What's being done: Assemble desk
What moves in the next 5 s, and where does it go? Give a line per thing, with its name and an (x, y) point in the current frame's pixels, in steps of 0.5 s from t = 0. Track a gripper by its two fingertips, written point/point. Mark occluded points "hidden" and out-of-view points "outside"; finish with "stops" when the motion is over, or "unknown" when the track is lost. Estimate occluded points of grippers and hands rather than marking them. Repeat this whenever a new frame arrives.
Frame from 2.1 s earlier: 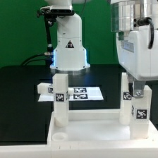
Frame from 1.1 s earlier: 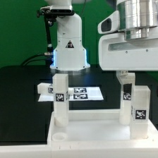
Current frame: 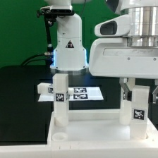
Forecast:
white desk leg: (139, 113) (138, 112) (138, 113) (132, 112) (129, 112) stops
white desk leg: (61, 100) (61, 100) (61, 99) (62, 97) stops
white desk top: (101, 129) (101, 129) (100, 129) (94, 127) (92, 126) stops
gripper: (132, 100)/(147, 101) (133, 98)/(141, 101) (136, 98)/(139, 102) (138, 99)/(134, 102) (144, 89)/(139, 96) (141, 68)/(137, 71) (119, 64)/(122, 62) (104, 59)/(113, 56) (79, 59)/(85, 54) (74, 62)/(78, 59) (58, 66)/(62, 62)

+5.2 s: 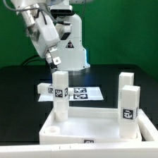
white desk leg: (55, 89) (55, 89) (55, 89) (55, 89) (55, 89) (55, 89) (55, 90) (50, 90) (45, 90) (42, 90) (39, 90)
gripper: (54, 68)/(57, 65) (53, 70)/(55, 68) (51, 70)/(52, 69) (55, 76)/(56, 78) (55, 79)/(55, 82) (58, 83)/(57, 88) (55, 86)/(54, 91) (54, 87)/(54, 89) (43, 87)/(43, 89) (40, 86)/(40, 89) (38, 88)/(40, 89)

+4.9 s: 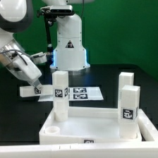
white desk leg: (39, 90) (36, 91) (33, 93) (30, 95) (29, 95) (29, 95) (28, 94) (26, 88) (23, 83) (20, 80) (13, 79)
gripper: (38, 88)/(40, 89) (31, 90)/(35, 89) (27, 93)/(32, 91) (19, 87)/(28, 84) (16, 86)/(24, 83) (8, 92)/(17, 93) (12, 94)/(20, 98) (14, 96)/(17, 98) (2, 78)/(6, 78) (0, 76)/(5, 76) outside/(5, 62)

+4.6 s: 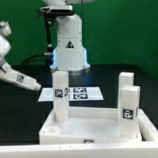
white desk leg: (19, 79) (12, 79) (23, 77) (37, 84) (49, 91) (51, 98) (51, 103) (53, 106) (52, 107) (52, 107) (55, 108)
gripper: (2, 70)/(7, 69) outside/(4, 62) (23, 55)/(35, 54) (35, 61)/(48, 60) (41, 65)/(54, 65) (45, 74)/(58, 74) (46, 79)/(60, 80) (49, 84)/(62, 85) (38, 84)/(65, 86) (35, 85)/(64, 87) (45, 89)/(66, 92)

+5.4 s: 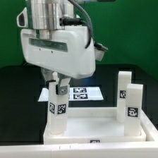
white desk leg: (134, 110) (135, 106) (135, 106) (135, 106) (135, 106) (135, 106) (137, 108) (138, 110) stops
white desk leg: (124, 97) (117, 95) (117, 95) (117, 95) (117, 94) (116, 94) (120, 96) (123, 97) stops
white desk leg: (59, 97) (54, 100) (54, 100) (54, 100) (54, 100) (53, 101) (56, 101) (58, 101) stops
white desk leg: (58, 109) (61, 112) (59, 112) (59, 112) (60, 112) (61, 113) (60, 113) stops
white desk top: (94, 127) (95, 126) (95, 126) (95, 126) (94, 126) (94, 126) (96, 127) (98, 128) stops
gripper: (51, 89)/(60, 93) (58, 92)/(59, 96) (54, 91)/(75, 96) (44, 94)/(76, 95) (51, 94)/(68, 95) (57, 94)/(65, 97) (59, 95)/(57, 99) (51, 94)/(67, 101) (43, 96)/(75, 97) (47, 97)/(67, 98) (53, 94)/(58, 98)

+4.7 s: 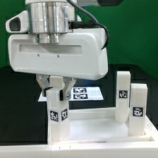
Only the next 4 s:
white desk leg: (138, 110) (138, 111) (139, 111) (139, 112) stops
white desk leg: (123, 97) (124, 97) (125, 98) (125, 98) (125, 98) (125, 98) (125, 98) (127, 99) (127, 99)
white desk top: (98, 128) (98, 128) (99, 129) (99, 129) (99, 129) (99, 129) (100, 129) stops
gripper: (50, 97)/(63, 98) (55, 94)/(56, 99) (51, 93)/(59, 101) (46, 96)/(73, 100) (45, 98)/(71, 98) (50, 98)/(63, 100) (54, 96)/(57, 100) (59, 96)/(53, 101) (62, 94)/(50, 103)

